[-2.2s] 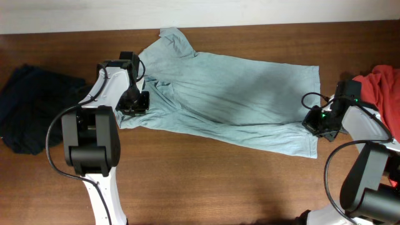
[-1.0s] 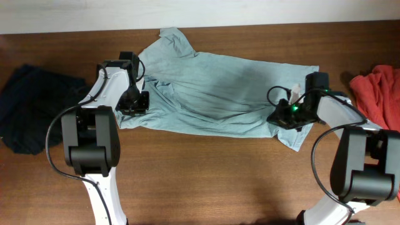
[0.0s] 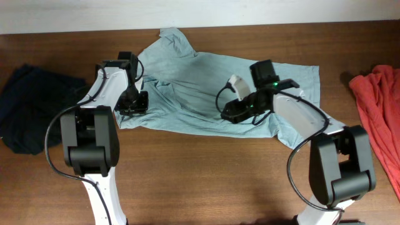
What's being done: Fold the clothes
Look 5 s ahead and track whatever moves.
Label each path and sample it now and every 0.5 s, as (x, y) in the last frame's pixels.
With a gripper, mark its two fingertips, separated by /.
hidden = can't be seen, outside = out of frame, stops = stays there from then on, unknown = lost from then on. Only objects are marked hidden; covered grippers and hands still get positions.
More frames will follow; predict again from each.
robot's left gripper: (133, 115)/(143, 114) (130, 115)/(143, 114) (128, 115)/(143, 114) (128, 115)/(143, 114) (128, 115)/(143, 114) (127, 115)/(143, 114) (126, 115)/(143, 114) (125, 115)/(143, 114) (124, 116)/(142, 114) (121, 123)/(139, 120) (114, 104)/(135, 102)
robot's right gripper: (221, 117)/(231, 112) (218, 121)/(226, 112) (220, 119)/(221, 118) (226, 110)/(234, 104) (255, 116)/(261, 116) (279, 124)/(287, 129) (296, 138)/(308, 145) (291, 149)/(294, 152) (313, 149)/(313, 150) (323, 156)/(325, 157) (330, 147)/(341, 155)

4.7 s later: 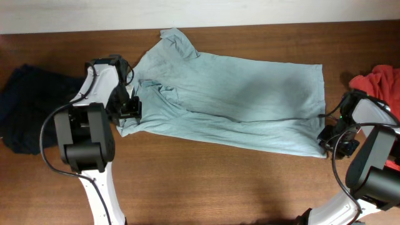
robot's left gripper: (120, 125)/(138, 122) (122, 92)/(134, 91) (159, 85)/(159, 85) (160, 89)/(160, 89) (153, 79)/(153, 79) (144, 44)/(165, 48) (125, 101)/(145, 100) (116, 121)/(137, 115) (126, 138)/(144, 129) (126, 128)/(128, 127) (126, 129)/(128, 128)
robot's right gripper: (323, 154)/(331, 159) (325, 135)/(335, 142) (305, 122)/(308, 126) (284, 118)/(288, 121) (284, 118)/(288, 121) (292, 99)/(301, 106) (286, 120)/(300, 132) (292, 128)/(308, 138) (290, 134)/(308, 147) (297, 144)/(314, 159) (318, 154)/(332, 172)

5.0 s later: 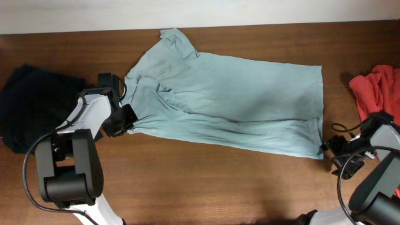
light blue T-shirt: (226, 99) (226, 100) (224, 104) (223, 116) (223, 124) stops
robot's left gripper: (126, 129)/(128, 128) (125, 132)/(128, 130) (126, 142)/(127, 142) (128, 170)/(129, 170) (116, 170)/(139, 159) (139, 70)/(157, 70) (148, 61)/(162, 65) (154, 56)/(161, 59) (154, 52)/(154, 52) (152, 64)/(152, 64) (152, 65)/(152, 65)
robot's right gripper: (318, 154)/(332, 172) (319, 157)/(321, 161) (325, 164)/(325, 165) (338, 169)/(338, 170) (350, 136)/(355, 150) (306, 91)/(315, 99) (294, 98)/(303, 106) (295, 101)/(304, 108) (314, 78)/(324, 83) (315, 82)/(328, 88) (311, 82)/(324, 88)

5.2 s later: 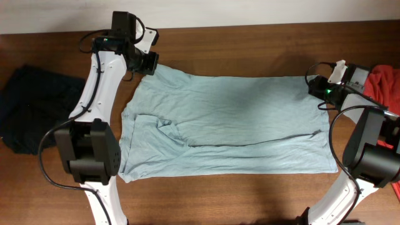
light blue T-shirt: (223, 124) (222, 124) (222, 124) (222, 124) (222, 127) (222, 133) (222, 140) stops
robot's left gripper: (152, 65)/(152, 65) (152, 65)/(152, 65) (152, 66)/(152, 66) (152, 66)/(152, 66) (147, 74)/(147, 74) (134, 95)/(134, 95) (132, 110)/(132, 110) (132, 118)/(132, 118) (118, 127)/(146, 133) (140, 102)/(141, 102) (156, 108)/(156, 108)
robot's right gripper: (309, 82)/(318, 87) (311, 78)/(312, 78) (308, 74)/(326, 81) (313, 77)/(313, 77) (328, 79)/(328, 80) (322, 98)/(322, 98) (326, 115)/(327, 116) (330, 121)/(332, 123) (327, 119)/(334, 123) (301, 108)/(309, 113) (288, 116)/(292, 118)

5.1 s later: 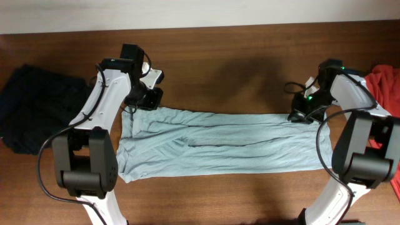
robot's left gripper: (156, 107)/(156, 107) (157, 103)/(157, 103) (155, 110)/(161, 112) (160, 125)/(160, 125) (155, 121)/(164, 123) (153, 128)/(159, 130) (161, 132)/(164, 133) (164, 148)/(167, 147) (169, 141)/(169, 141) (171, 151)/(183, 152) (128, 106)/(141, 104)
robot's right gripper: (288, 120)/(291, 121) (292, 146)/(292, 146) (281, 121)/(284, 123) (280, 118)/(283, 120) stops

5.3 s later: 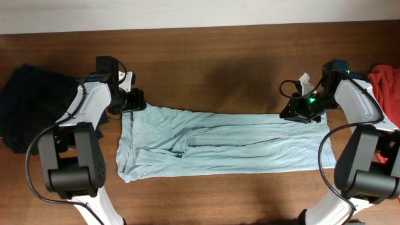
light blue T-shirt: (221, 142) (221, 142) (221, 142) (221, 142) (221, 142) (221, 142) (233, 140) (239, 139) (231, 138) (223, 139) (219, 139)
robot's left gripper: (128, 107)/(145, 104) (131, 102)/(131, 102) (107, 110)/(122, 104) (115, 110)/(130, 103) (115, 109)/(131, 103) (115, 109)/(131, 103) (115, 109)/(131, 103) (107, 101)/(123, 94) stops
robot's right gripper: (280, 116)/(284, 117) (280, 116)/(283, 118) (289, 116)/(296, 120) (333, 123)/(348, 137) (319, 127)/(333, 139) (312, 130)/(320, 137) (317, 141)/(317, 141) (346, 109)/(346, 110) (270, 106)/(270, 106) (221, 131)/(232, 128) (244, 129)/(259, 127)

